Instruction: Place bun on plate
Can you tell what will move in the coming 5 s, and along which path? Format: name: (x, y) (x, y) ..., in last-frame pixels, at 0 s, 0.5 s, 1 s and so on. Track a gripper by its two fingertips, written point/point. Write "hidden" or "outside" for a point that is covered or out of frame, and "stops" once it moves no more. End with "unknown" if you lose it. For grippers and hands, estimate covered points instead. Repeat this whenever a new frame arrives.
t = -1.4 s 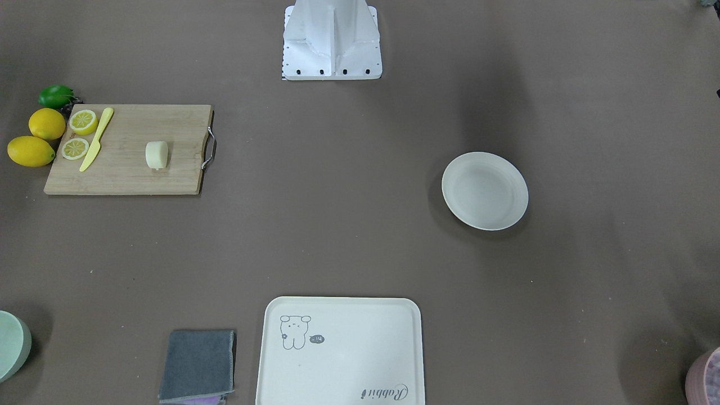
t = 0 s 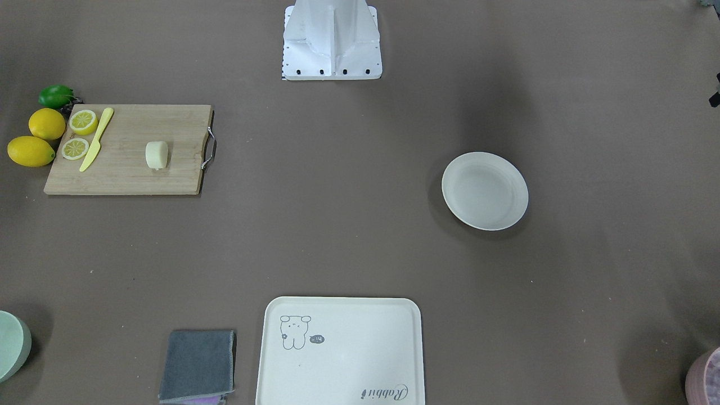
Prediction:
round white plate: (485, 191) (485, 191) (485, 191) (485, 191) (485, 191) (485, 191) (485, 191) (485, 191) (477, 189) (456, 183) (408, 179)
robot's left gripper: outside/(713, 105) outside/(706, 106) outside/(693, 108) (672, 139)/(633, 126) (593, 162)/(556, 154) (558, 174)/(522, 171) (547, 183)/(518, 180) (541, 190)/(514, 188) (525, 194)/(516, 193) (498, 181)/(497, 181) (411, 166)/(409, 166)
robot's right gripper: outside outside outside outside outside outside outside outside outside outside (42, 150)/outside

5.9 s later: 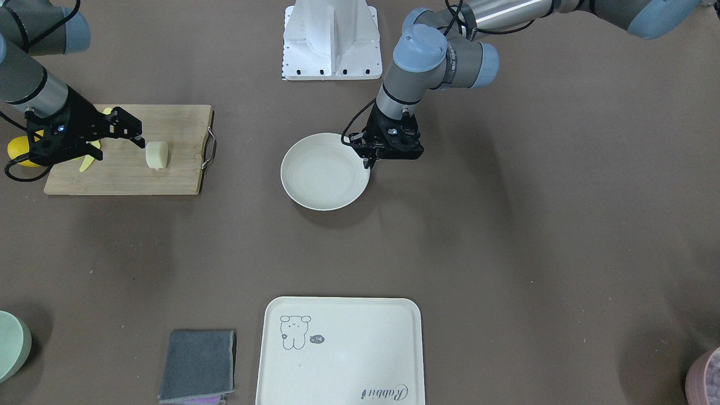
pale steamed bun: (158, 155) (158, 155) (158, 155) (168, 156) (188, 158) (210, 160) (252, 167) (295, 174) (322, 178) stops
robot's left gripper: (368, 167)/(366, 167) (367, 171)/(365, 171) (376, 170)/(352, 169) (382, 169)/(347, 167) (383, 169)/(348, 168) (421, 169)/(388, 168) (489, 172)/(454, 171) (513, 167)/(478, 166) (512, 166)/(476, 165) (516, 165)/(480, 164) (592, 153)/(553, 151)
robot's right gripper: (142, 147)/(103, 158) (161, 149)/(121, 159) (170, 153)/(132, 160) (168, 153)/(142, 158) (164, 155)/(159, 156) (216, 158)/(212, 159) (300, 164)/(295, 165) (328, 178)/(323, 179) (326, 180)/(313, 182) (329, 165)/(290, 174) (224, 173)/(177, 181)

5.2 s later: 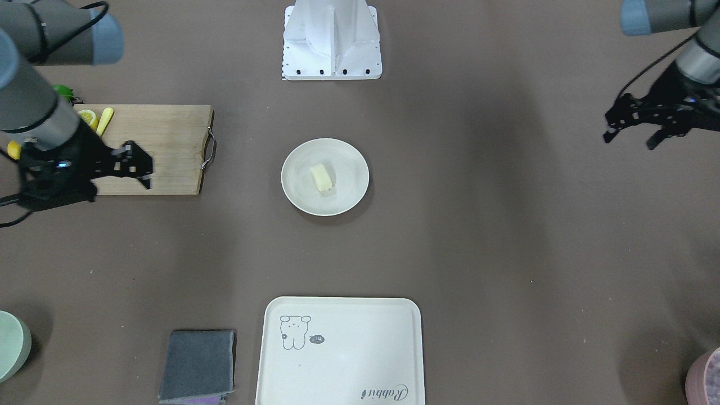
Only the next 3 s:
robot's left gripper: (645, 148)/(604, 142) outside/(714, 133) outside outside outside stops
robot's right gripper: (150, 185)/(98, 197) outside outside outside outside stops

